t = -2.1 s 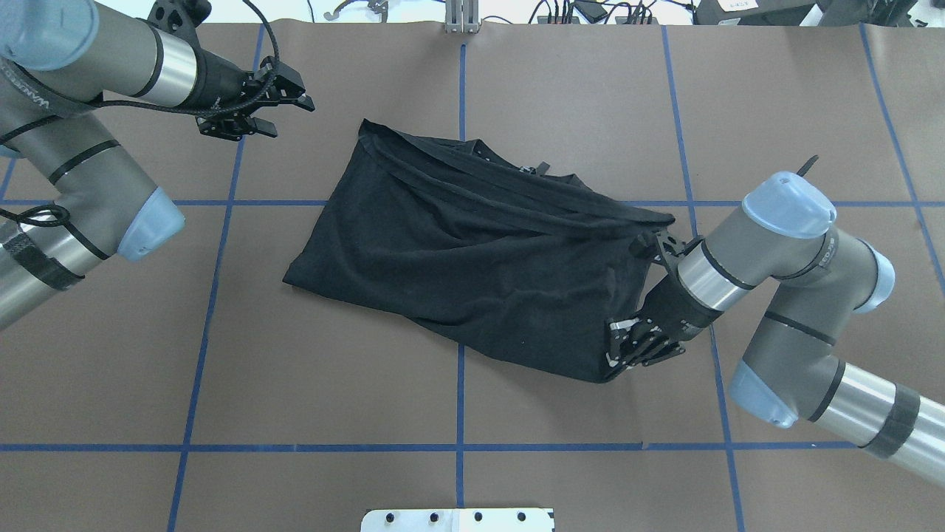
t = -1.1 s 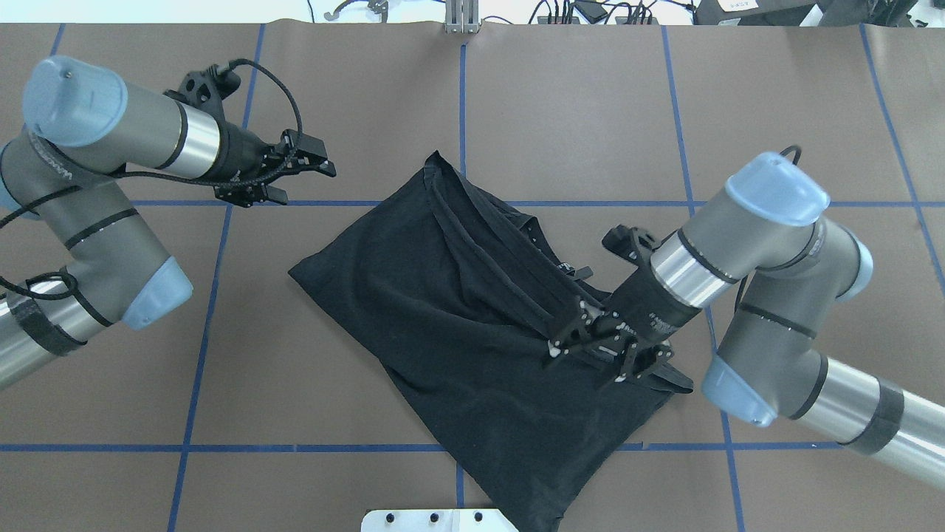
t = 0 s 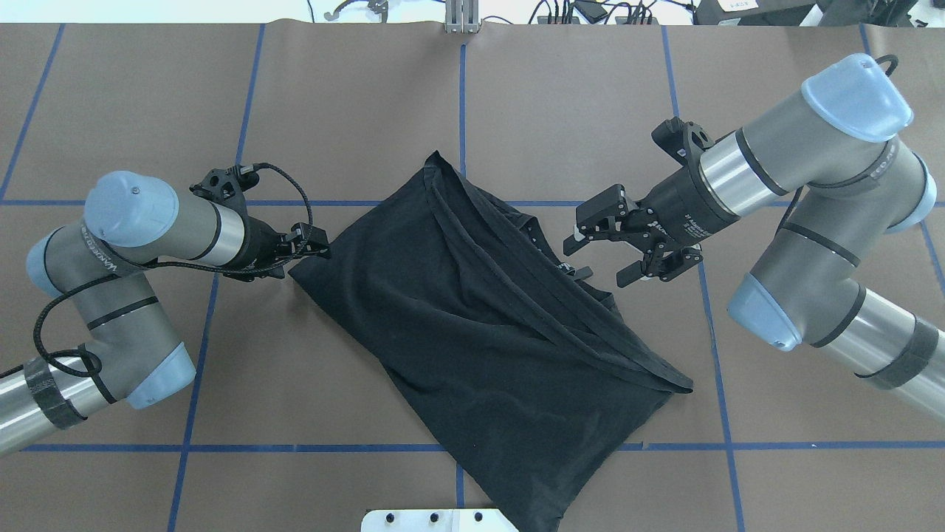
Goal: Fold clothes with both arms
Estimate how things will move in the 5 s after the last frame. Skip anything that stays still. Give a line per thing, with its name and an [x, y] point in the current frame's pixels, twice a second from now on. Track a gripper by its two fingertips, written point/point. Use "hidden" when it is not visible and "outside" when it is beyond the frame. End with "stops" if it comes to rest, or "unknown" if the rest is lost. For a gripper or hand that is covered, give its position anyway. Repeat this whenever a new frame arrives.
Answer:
black folded shirt: [484, 337] [485, 337] [485, 336] [472, 324] [453, 297] [439, 264] stops
robot's left gripper: [286, 274]/[328, 257] [299, 287]/[339, 272] [320, 284]/[334, 279] [311, 247]/[312, 246] [333, 173]/[334, 172] [349, 116]/[350, 116] [291, 110]/[317, 101] [245, 125]/[291, 113] [237, 135]/[282, 123] stops
robot's right gripper: [566, 251]/[615, 279] [570, 246]/[618, 276] [572, 244]/[621, 274] [575, 238]/[623, 268] [581, 218]/[627, 249] [584, 208]/[630, 238] [568, 231]/[615, 251] [521, 278]/[573, 282] [508, 333]/[557, 322] [521, 327]/[563, 314] [525, 323]/[568, 308]

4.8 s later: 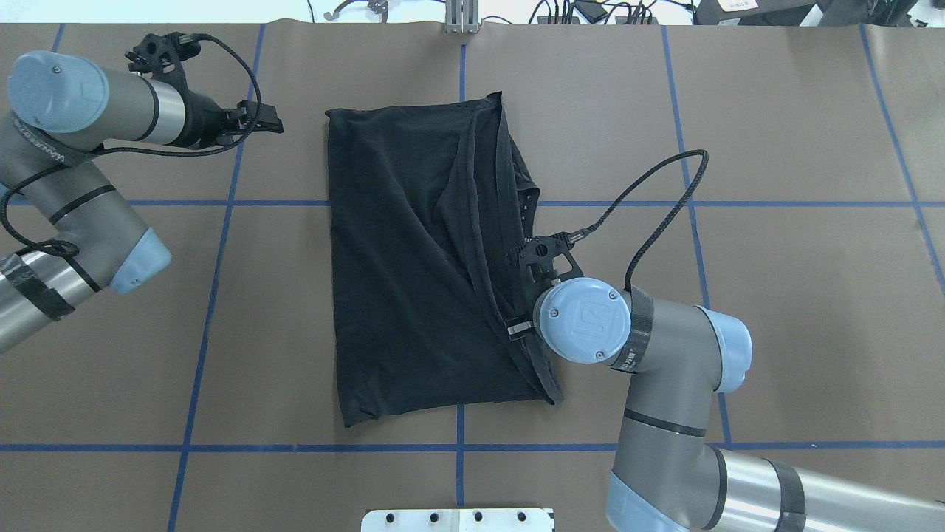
robot's right gripper: [526, 321]/[568, 306] [524, 329]/[567, 313] [519, 335]/[562, 319] [526, 337]/[566, 321] [540, 323]/[580, 307] [570, 324]/[610, 306] [590, 333]/[632, 314] [525, 300]/[567, 282] [508, 293]/[535, 281] [488, 313]/[531, 293] [480, 314]/[529, 290]

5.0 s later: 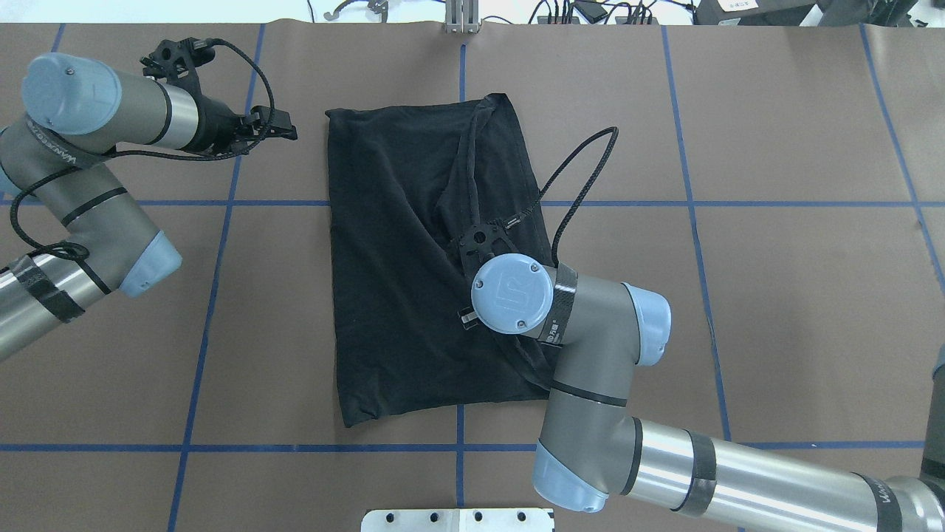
robot's left gripper: [250, 148]/[294, 135] [251, 148]/[295, 135] [253, 150]/[298, 137] [256, 149]/[300, 136] [259, 147]/[304, 135] [260, 148]/[305, 135] [260, 149]/[304, 136] [260, 149]/[304, 136] [266, 155]/[310, 142] [273, 162]/[317, 147] [272, 162]/[316, 148]
robot's right gripper: [481, 314]/[530, 290] [490, 306]/[538, 284] [527, 274]/[576, 252] [594, 274]/[642, 249] [558, 252]/[606, 226] [508, 256]/[556, 229] [492, 271]/[538, 243] [493, 259]/[535, 234] [542, 218]/[561, 207] [569, 201]/[579, 195] [535, 186]/[549, 178]

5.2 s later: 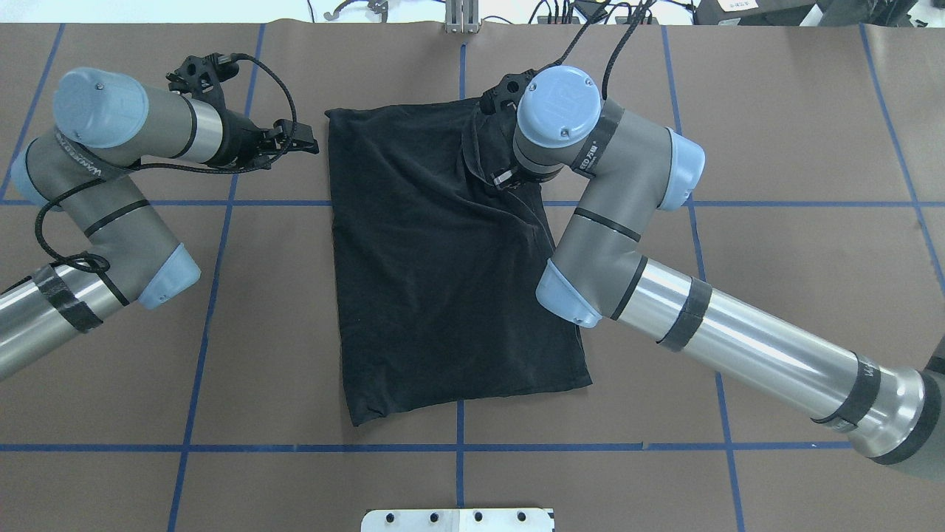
robot's left gripper: [272, 163]/[316, 149] [268, 165]/[312, 152] [267, 166]/[311, 152] [267, 166]/[311, 152] [268, 165]/[312, 152] [269, 165]/[313, 151] [271, 163]/[315, 149] [272, 163]/[316, 149] [272, 163]/[316, 149] [276, 163]/[320, 149] [305, 141]/[347, 127]
robot's right gripper: [520, 179]/[533, 173] [483, 162]/[490, 158] [470, 165]/[483, 158] [467, 174]/[485, 166] [479, 174]/[480, 173] [483, 172]/[483, 172] [506, 172]/[506, 171] [542, 180]/[542, 180] [554, 176]/[556, 175] [513, 159]/[554, 147] [486, 141]/[538, 134]

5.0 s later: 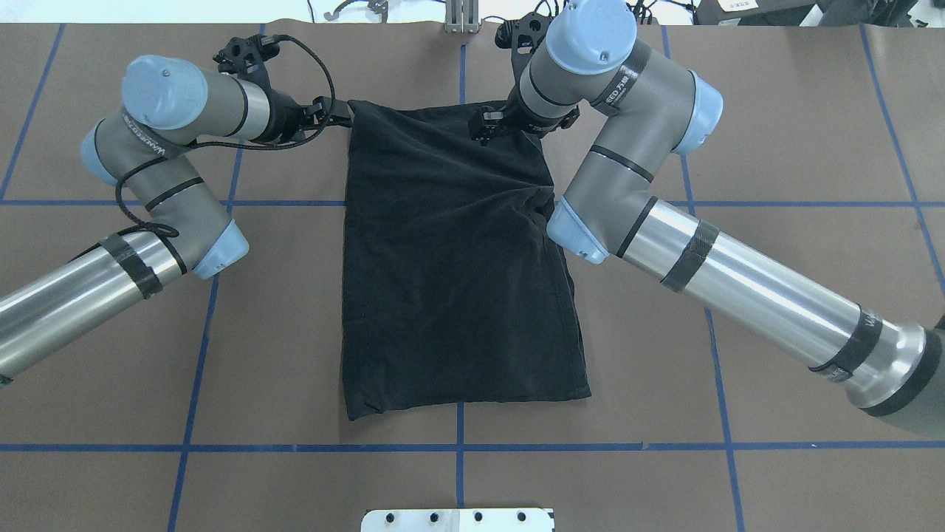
black folded shirt: [456, 262] [456, 262] [456, 262] [456, 262] [451, 252] [436, 224] [414, 190] [405, 176] stops
robot's left gripper: [306, 137]/[348, 123] [316, 101]/[357, 86] [330, 92]/[368, 79] [345, 109]/[379, 98] [367, 114]/[381, 110] [364, 55]/[365, 55] [341, 10]/[342, 10] outside outside [272, 47]/[317, 28] [279, 75]/[323, 57]
robot's right gripper: [485, 141]/[537, 134] [487, 141]/[539, 135] [493, 141]/[545, 135] [500, 135]/[552, 130] [510, 129]/[562, 125] [533, 129]/[582, 126] [540, 128]/[589, 125] [537, 131]/[586, 132] [495, 161]/[546, 174] [467, 197]/[518, 214] [462, 233]/[514, 248]

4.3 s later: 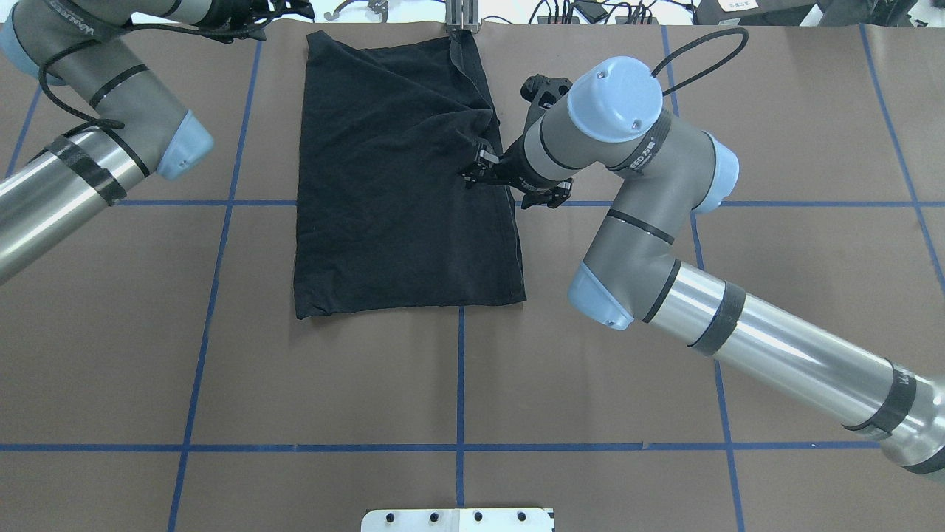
robot's left gripper: [267, 33]/[311, 13] [280, 70]/[324, 52] [280, 77]/[323, 59] stops
robot's right gripper: [471, 184]/[523, 202] [463, 220]/[515, 236] [464, 248]/[515, 263] [455, 246]/[506, 261] [449, 248]/[499, 264] [447, 260]/[496, 275] [446, 262]/[496, 277] [452, 266]/[482, 275] stops

